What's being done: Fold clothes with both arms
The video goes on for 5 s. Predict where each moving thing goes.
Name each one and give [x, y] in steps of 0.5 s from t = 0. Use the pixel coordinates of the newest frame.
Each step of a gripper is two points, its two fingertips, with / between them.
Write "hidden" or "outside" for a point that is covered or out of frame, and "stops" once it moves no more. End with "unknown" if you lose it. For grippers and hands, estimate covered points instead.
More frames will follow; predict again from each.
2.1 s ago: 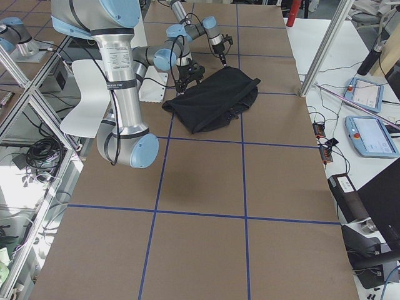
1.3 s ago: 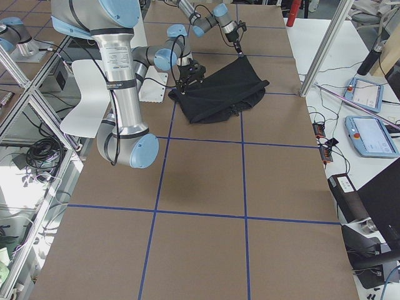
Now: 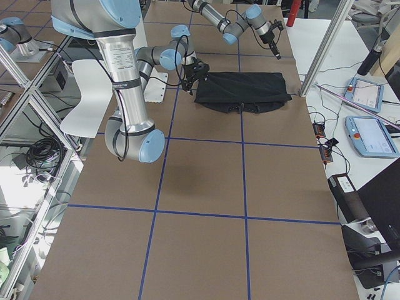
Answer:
black T-shirt: [241, 91] [241, 91] [241, 91] [241, 91] [241, 91] [241, 91] [241, 91] [238, 93] [231, 96] [227, 97] [227, 97]
robot's left gripper: [278, 55]/[279, 59] [262, 46]/[263, 50] [257, 43]/[258, 46] [257, 43]/[257, 46] [257, 43]/[257, 47] [256, 43]/[257, 47] [256, 43]/[257, 47] [254, 43]/[255, 46] [227, 53]/[229, 53] [201, 67]/[203, 68] [187, 74]/[189, 76]
robot's right gripper: [204, 86]/[192, 95] [204, 88]/[193, 97] [208, 92]/[198, 102] [212, 96]/[202, 105] [210, 97]/[201, 106] [209, 99]/[202, 106] [206, 102]/[205, 103] [204, 101]/[204, 102] [194, 102]/[193, 102] [188, 102]/[187, 103] [188, 101]/[187, 102]

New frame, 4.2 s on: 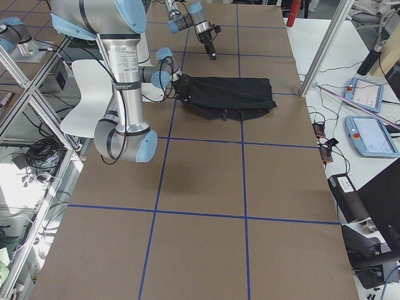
black T-shirt: [227, 97] [227, 97] [226, 97] [226, 97] [225, 98] [225, 98] [225, 98] [223, 99] [220, 99] [218, 99] [221, 100]
robot's left gripper: [213, 60]/[215, 60] [193, 71]/[195, 73] [183, 74]/[185, 76] [179, 75]/[181, 77] [179, 76]/[180, 78] [179, 77]/[180, 79] [180, 78]/[180, 78] [181, 74]/[181, 74] [181, 70]/[181, 70] [180, 59]/[180, 59] [197, 53]/[197, 53]
robot's right gripper: [190, 102]/[189, 103] [188, 102]/[187, 102] [188, 101]/[187, 102] [188, 101]/[187, 101] [187, 101]/[187, 102] [187, 102]/[187, 102] [187, 102]/[186, 103] [186, 103]/[186, 103] [182, 101]/[182, 101] [177, 93]/[177, 94] [191, 90]/[191, 90]

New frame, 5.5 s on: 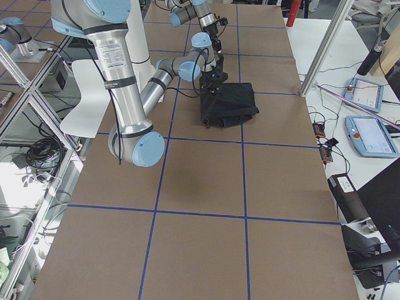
black T-shirt: [227, 102] [231, 102] [235, 103] stops
robot's left gripper: [220, 58]/[220, 58] [232, 62]/[233, 62] [247, 66]/[247, 66] [256, 60]/[260, 63] [255, 53]/[257, 57] [252, 30]/[249, 36] [251, 5]/[245, 12] outside/[241, 5] outside/[239, 3] outside/[238, 3] outside/[236, 3]
robot's right gripper: [215, 94]/[215, 94] [231, 97]/[230, 97] [252, 103]/[250, 104] [273, 93]/[263, 102] [272, 104]/[262, 115] [269, 137]/[262, 152] [257, 177]/[255, 197] [244, 198]/[245, 222] [241, 196]/[242, 220] [236, 186]/[237, 208] [231, 184]/[231, 206]

